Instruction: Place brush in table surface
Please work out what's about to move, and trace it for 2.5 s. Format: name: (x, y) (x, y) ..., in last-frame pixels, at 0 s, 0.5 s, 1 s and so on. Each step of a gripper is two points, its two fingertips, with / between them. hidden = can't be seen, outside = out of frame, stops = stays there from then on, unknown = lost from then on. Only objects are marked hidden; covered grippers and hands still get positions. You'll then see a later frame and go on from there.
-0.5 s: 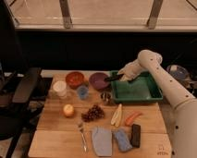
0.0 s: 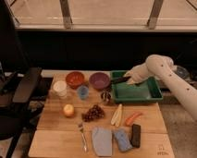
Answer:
black-handled brush: (130, 80) (137, 87) (144, 93) (143, 101) (140, 105) (138, 107)
robot's right gripper: (125, 82)/(124, 80) (136, 87)/(135, 86) (140, 94)/(139, 93) (138, 102)/(138, 101) (136, 110)/(134, 100) (137, 115)/(133, 99)

